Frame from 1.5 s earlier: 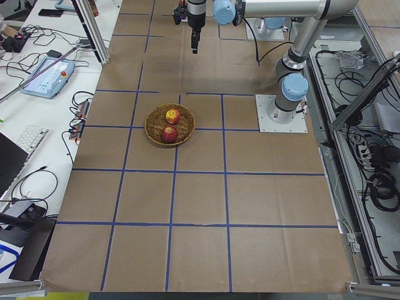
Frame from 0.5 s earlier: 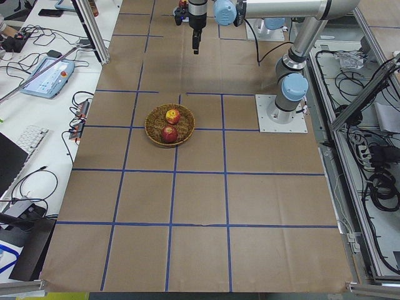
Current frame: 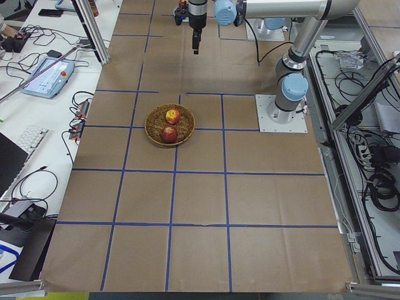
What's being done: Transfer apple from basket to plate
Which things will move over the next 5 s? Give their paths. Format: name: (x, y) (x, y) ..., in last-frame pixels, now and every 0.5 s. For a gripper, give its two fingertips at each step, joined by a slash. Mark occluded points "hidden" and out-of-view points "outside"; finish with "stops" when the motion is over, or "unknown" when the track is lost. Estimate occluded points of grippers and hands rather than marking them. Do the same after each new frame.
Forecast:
red-yellow apple: (173, 116) (173, 116) (173, 116) (173, 116) (173, 116) (173, 116) (173, 116) (173, 115) (173, 113) (176, 97) (180, 73)
right gripper: (196, 54)/(196, 49) (191, 67)/(190, 62) (185, 81)/(184, 76) (179, 94)/(179, 89) (174, 104)/(177, 99) (171, 110)/(177, 105) (169, 117)/(177, 111) (167, 119)/(177, 113) (168, 116)/(177, 111) (172, 100)/(178, 95) (178, 76)/(182, 71)

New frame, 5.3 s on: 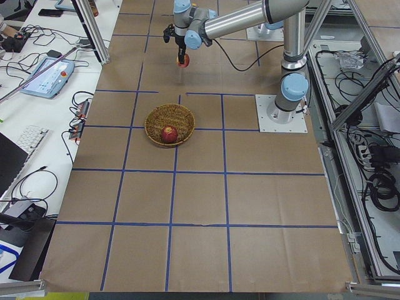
right gripper: (181, 63)/(184, 58) (181, 62)/(183, 57) (180, 61)/(183, 56) (180, 60)/(182, 55) (180, 60)/(182, 54) (179, 52)/(182, 46) (180, 43)/(181, 38) (182, 45)/(183, 39) (184, 46)/(184, 41) stops

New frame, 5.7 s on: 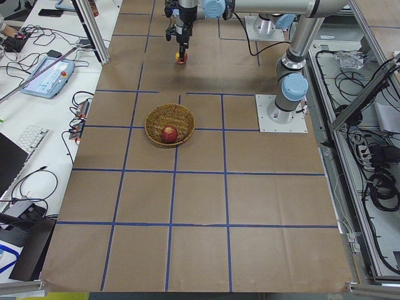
left gripper: (182, 61)/(182, 54) (184, 47)/(184, 41) (186, 33)/(186, 27) (188, 21)/(188, 15) (189, 10)/(189, 5) (189, 10)/(189, 5) (189, 10)/(189, 4) (189, 8)/(189, 2) outside outside outside

